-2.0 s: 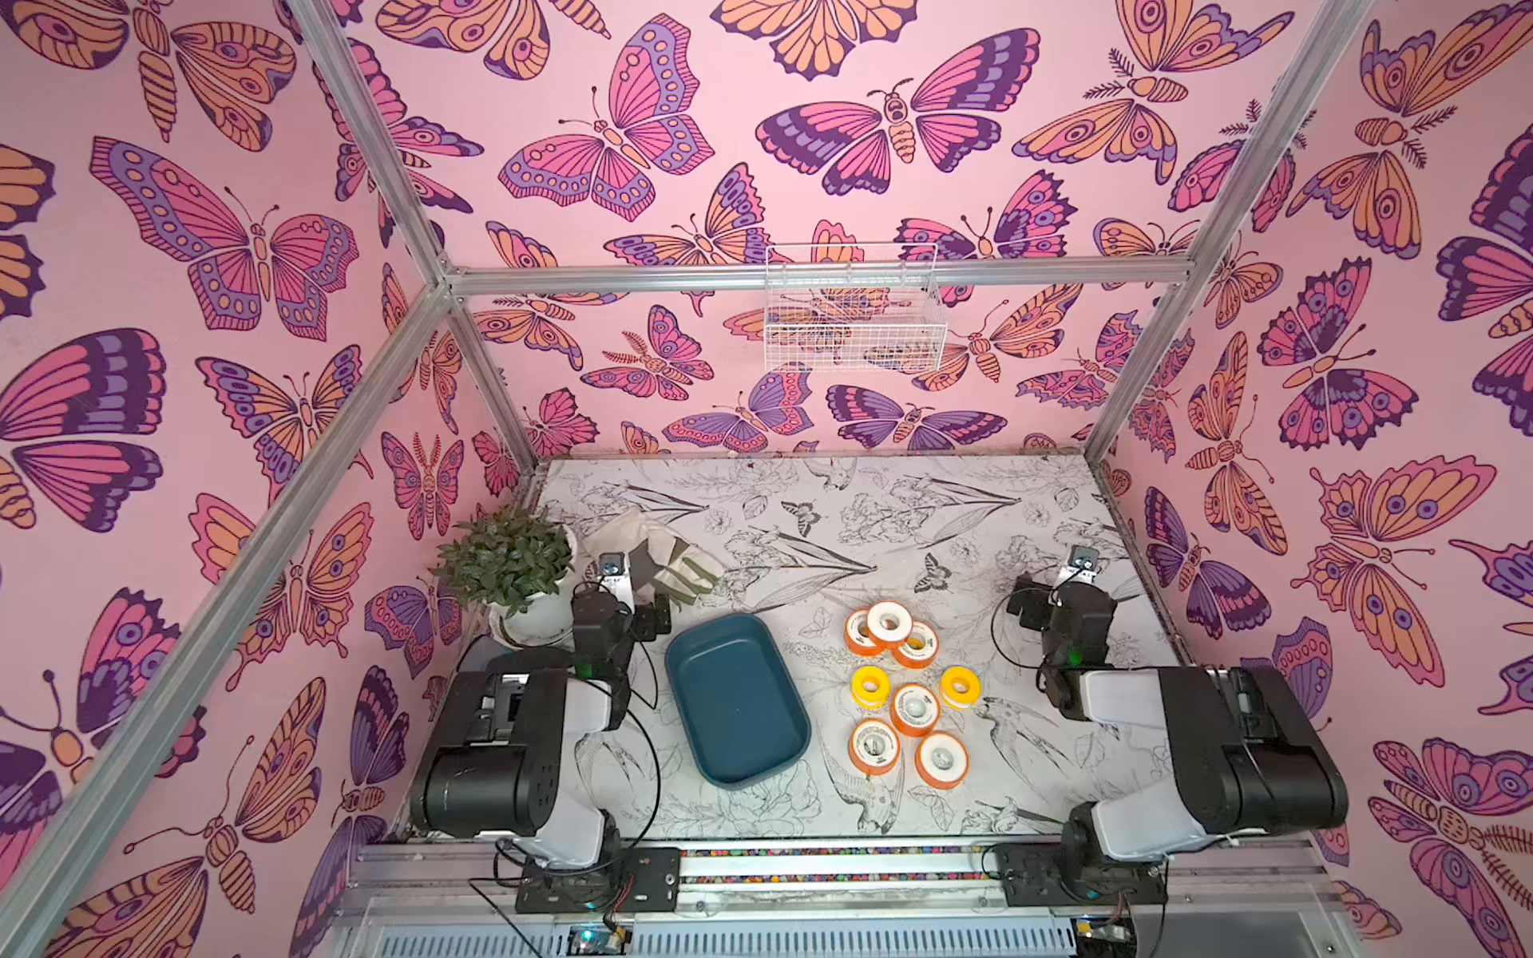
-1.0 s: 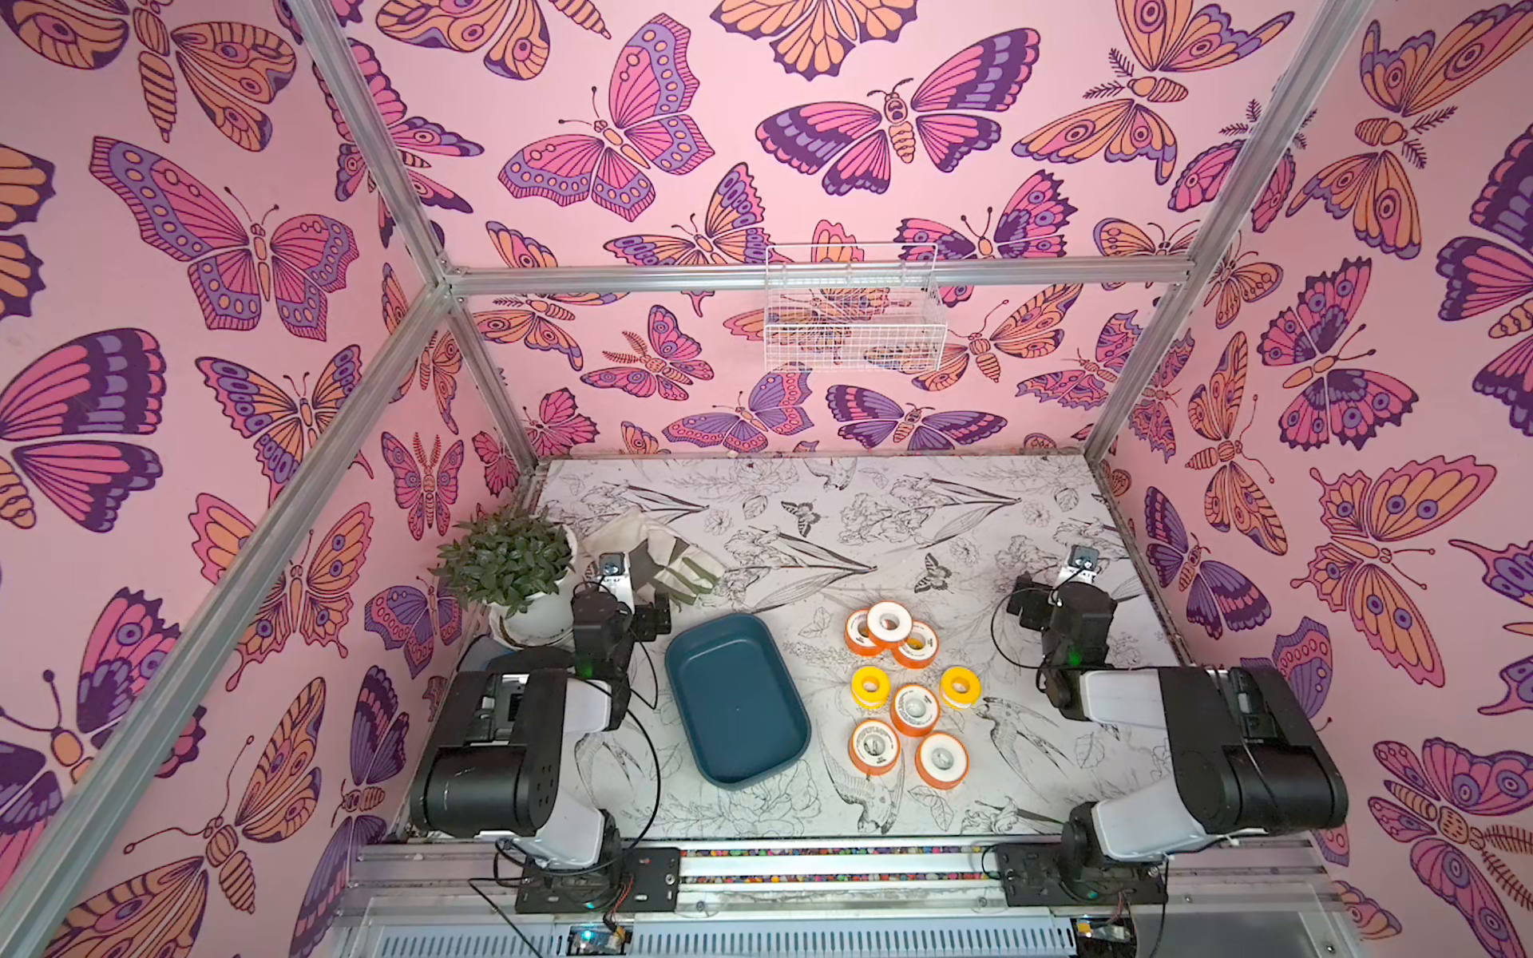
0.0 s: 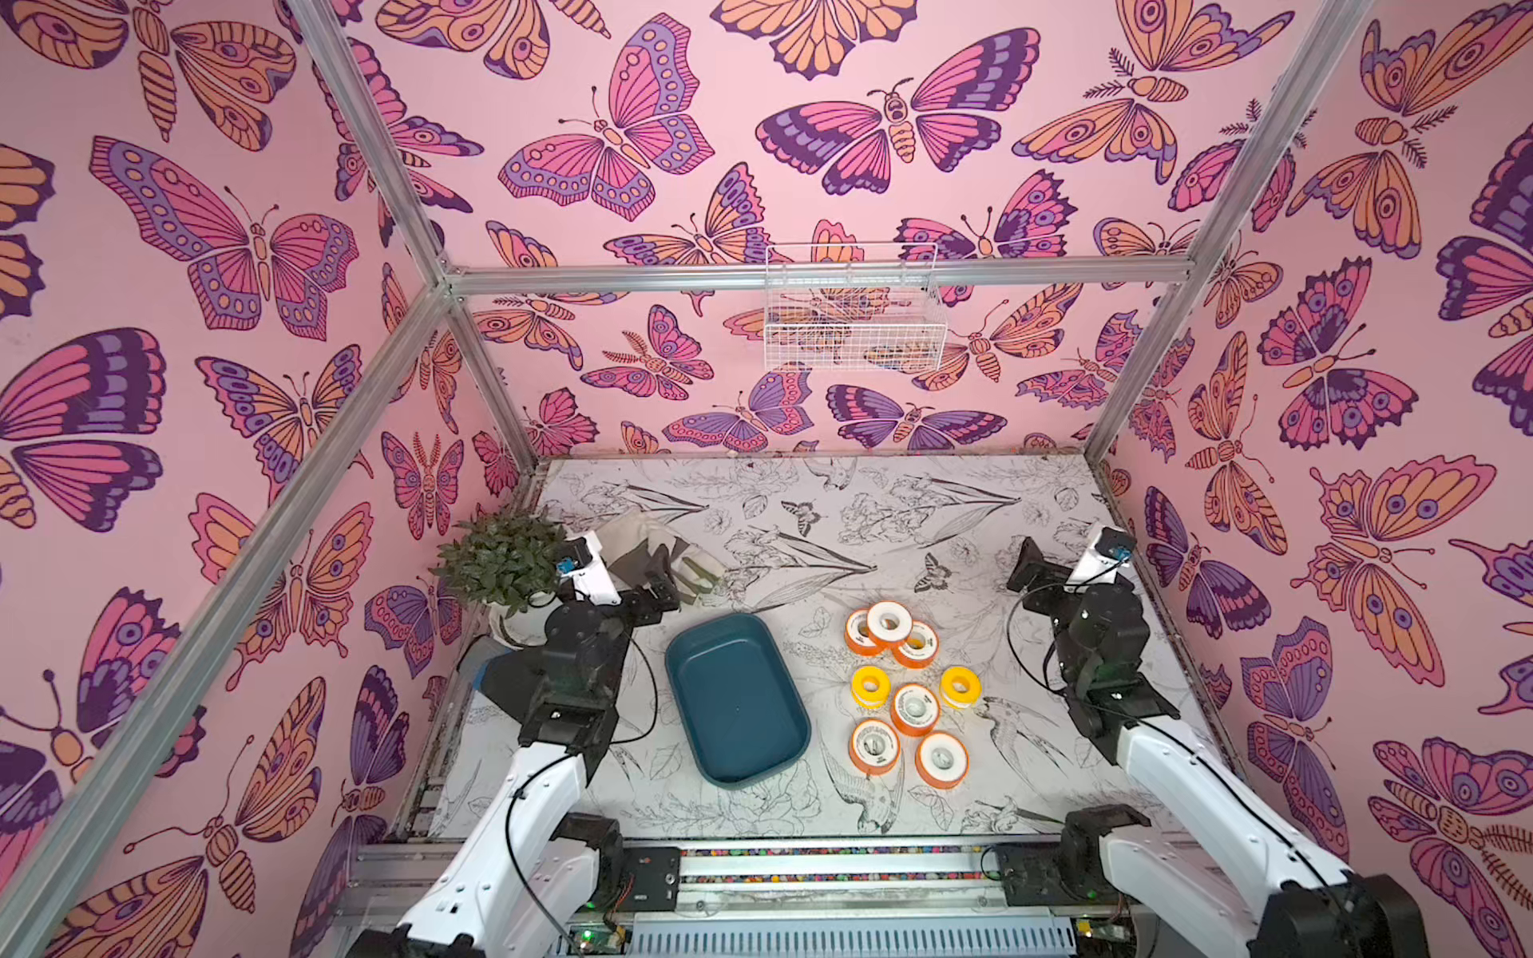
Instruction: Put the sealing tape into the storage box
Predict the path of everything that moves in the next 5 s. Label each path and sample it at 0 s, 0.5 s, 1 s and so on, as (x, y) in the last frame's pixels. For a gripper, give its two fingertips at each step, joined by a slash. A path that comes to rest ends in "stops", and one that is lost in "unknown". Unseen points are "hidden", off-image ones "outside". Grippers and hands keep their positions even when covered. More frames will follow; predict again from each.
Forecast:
teal storage box: (738, 697) (738, 697) (738, 697) (745, 699) (761, 694) (778, 673) stops
robot's left gripper: (604, 560)/(663, 548) (637, 620)/(682, 601) (651, 671)/(687, 651) (686, 705)/(705, 697) (706, 677)/(709, 677) (738, 651)/(741, 650) (736, 657)/(740, 657) (721, 655)/(739, 652) (691, 653)/(716, 649) (660, 654)/(708, 653) (653, 661)/(703, 660)
robot's right gripper: (1026, 541)/(1089, 559) (957, 618)/(1015, 622) (945, 612)/(1005, 616) (953, 613)/(1015, 620) (955, 617)/(1018, 625) (954, 617)/(1017, 624) (954, 617)/(1016, 623) (956, 618)/(1018, 624) (912, 567)/(974, 563) (864, 638)/(918, 622) (861, 638)/(915, 623)

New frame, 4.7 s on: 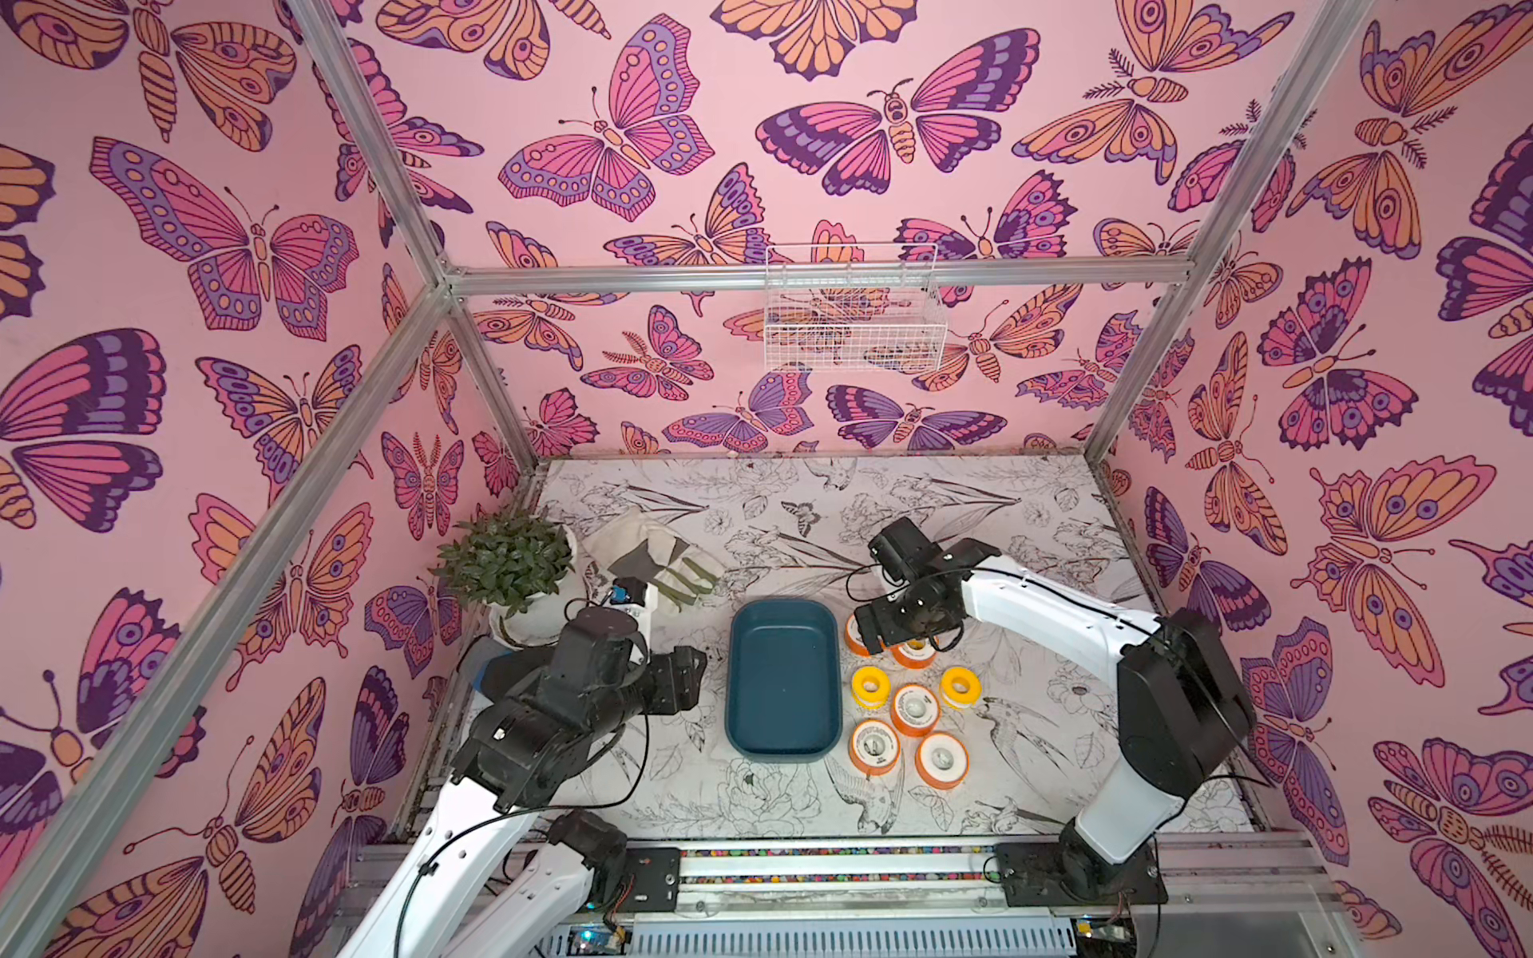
white-faced orange tape roll: (889, 623) (889, 623) (890, 622) (888, 617) (835, 617) (785, 629) (776, 638) (770, 644) stops
robot's right gripper: (864, 641)/(918, 626) (860, 636)/(911, 621) (865, 636)/(907, 623) (867, 625)/(909, 613) (784, 607)/(825, 588) (761, 641)/(799, 620) (753, 649)/(789, 629) (748, 652)/(786, 631) (744, 653)/(787, 629) (805, 616)/(852, 592) (935, 646)/(995, 643)

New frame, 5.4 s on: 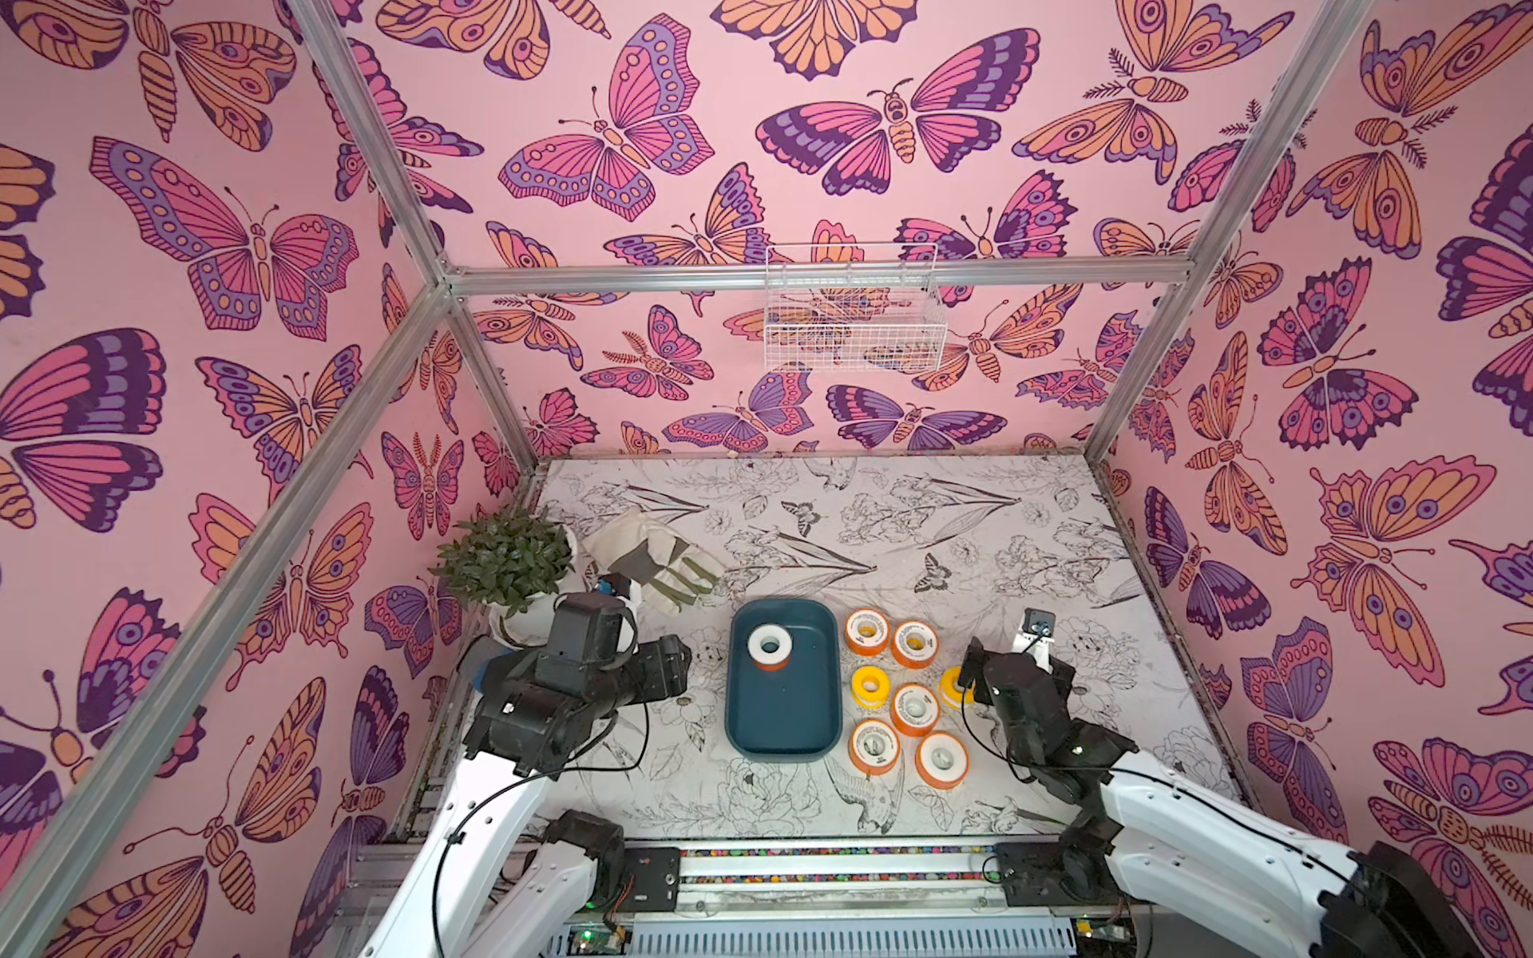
orange and white tape roll: (913, 644) (913, 644) (913, 644) (913, 644) (913, 644) (913, 644) (913, 644) (914, 641) (906, 628) (848, 635) (792, 673)
robot's left gripper: (642, 662)/(690, 654) (712, 633)/(759, 638) (835, 598)/(883, 622) (892, 605)/(937, 639) (904, 622)/(945, 662) (908, 629)/(947, 671) (907, 629)/(941, 667) (908, 629)/(937, 663) (908, 605)/(939, 640) (827, 596)/(864, 628) (771, 663)/(810, 690)

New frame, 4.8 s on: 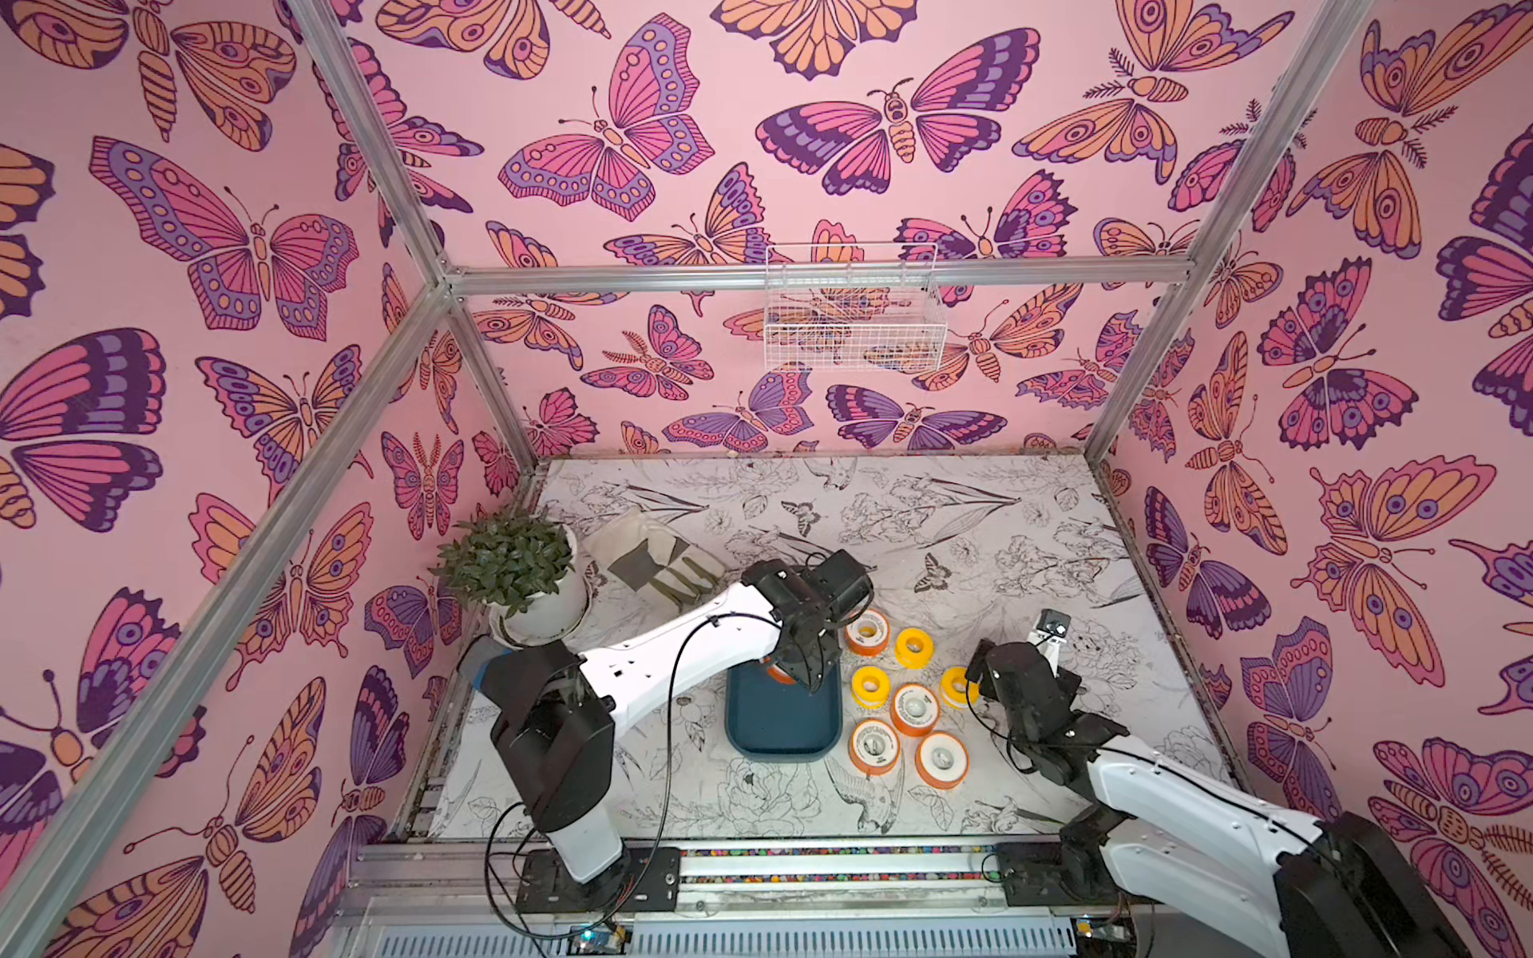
robot's left gripper: (774, 640)/(813, 669) (785, 669)/(823, 694) (785, 671)/(825, 698) (787, 661)/(826, 686) (779, 699)/(780, 700) (775, 714)/(776, 714) (788, 699)/(790, 700) (778, 668)/(807, 681) (685, 649)/(731, 664) (652, 662)/(703, 677) (650, 661)/(701, 675)
robot's right gripper: (985, 643)/(1045, 667) (983, 645)/(1043, 668) (982, 645)/(1042, 668) (983, 646)/(1043, 669) (982, 646)/(1042, 669) (982, 646)/(1042, 669) (980, 647)/(1041, 670) (980, 648)/(1039, 670) (978, 647)/(1038, 668) (937, 610)/(998, 619) (867, 626)/(921, 612)

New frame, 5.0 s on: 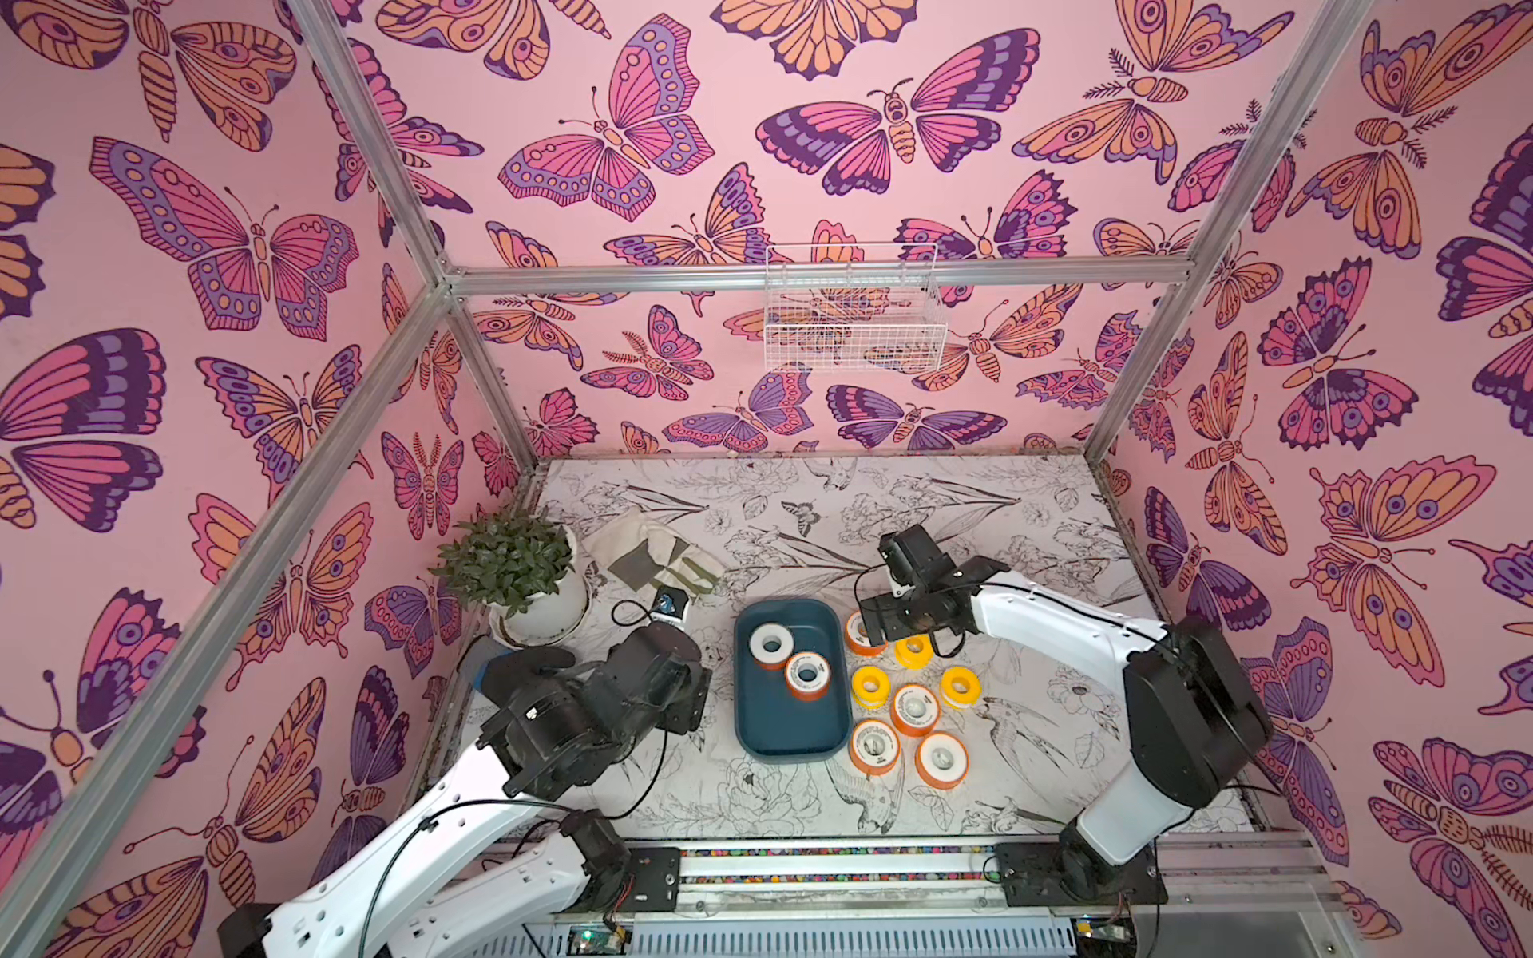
orange and white tape roll: (867, 632) (867, 632) (867, 632) (867, 632) (871, 628) (853, 637) (800, 678) (781, 699) (777, 710) stops
robot's right gripper: (867, 626)/(921, 612) (860, 656)/(910, 633) (848, 651)/(893, 629) (848, 647)/(886, 627) (852, 644)/(888, 625) (837, 638)/(875, 617) (774, 696)/(808, 668) (760, 720)/(792, 691) (751, 720)/(786, 688) (751, 706)/(787, 673) (839, 639)/(880, 619)

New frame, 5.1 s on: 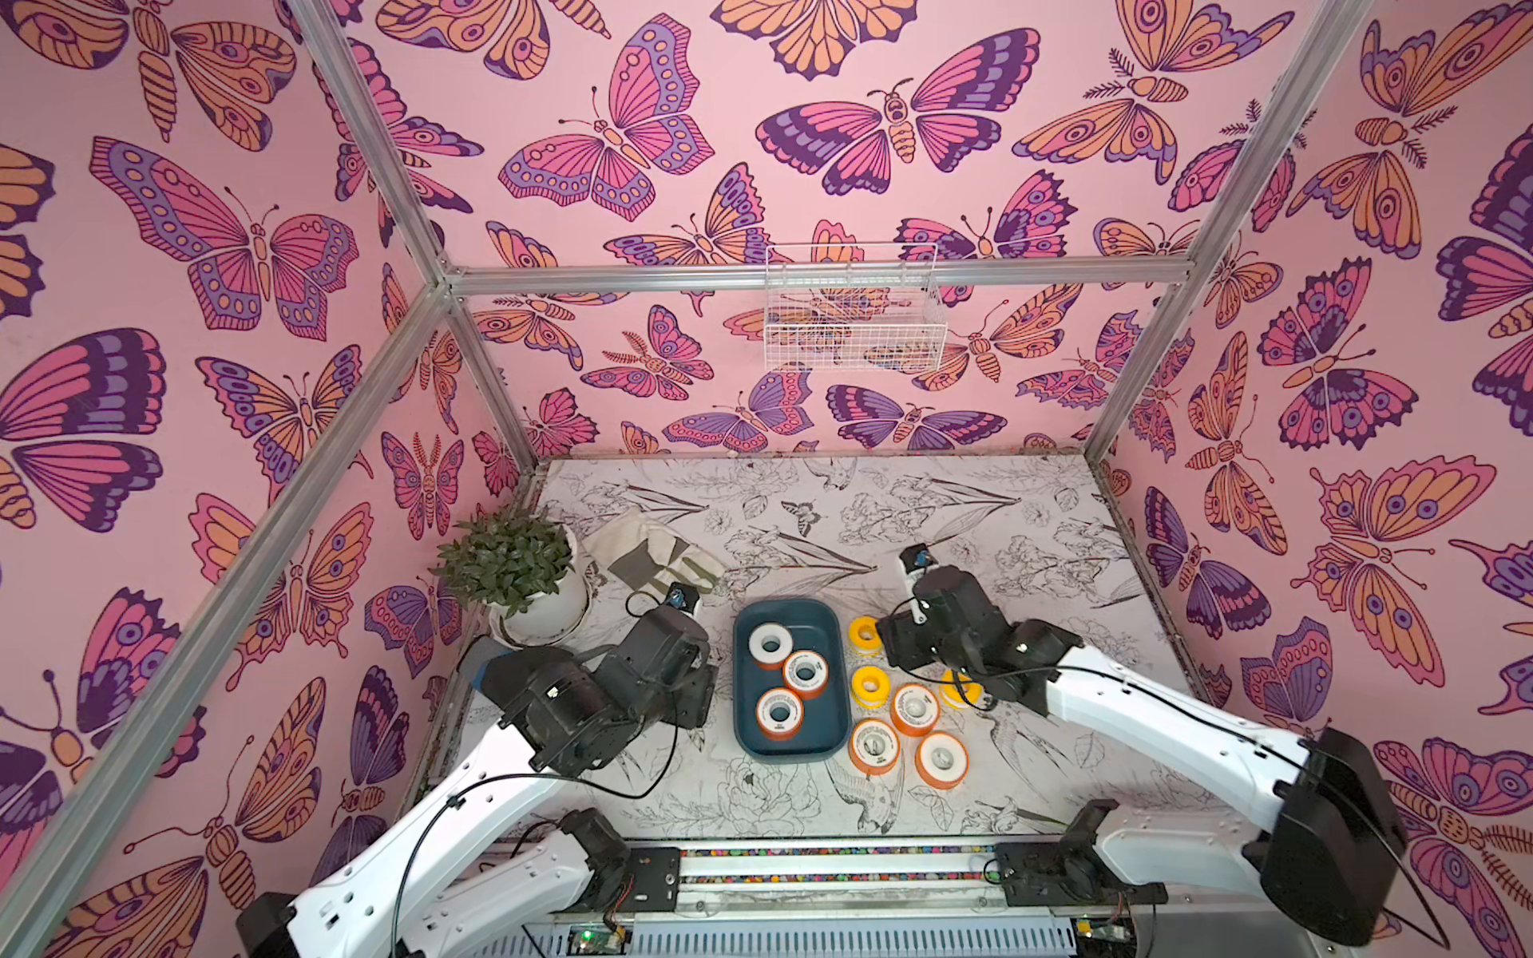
robot's left gripper: (661, 665)/(709, 679) (678, 669)/(723, 683) (689, 671)/(733, 686) (818, 676)/(866, 707) (910, 713)/(963, 759) (922, 734)/(973, 782) (923, 744)/(968, 786) (922, 749)/(965, 791) (926, 745)/(964, 783) (915, 741)/(954, 780) (861, 713)/(903, 749)
robot's right gripper: (876, 628)/(921, 614) (982, 626)/(1041, 632) (1040, 611)/(1105, 633) (1057, 613)/(1121, 641) stops

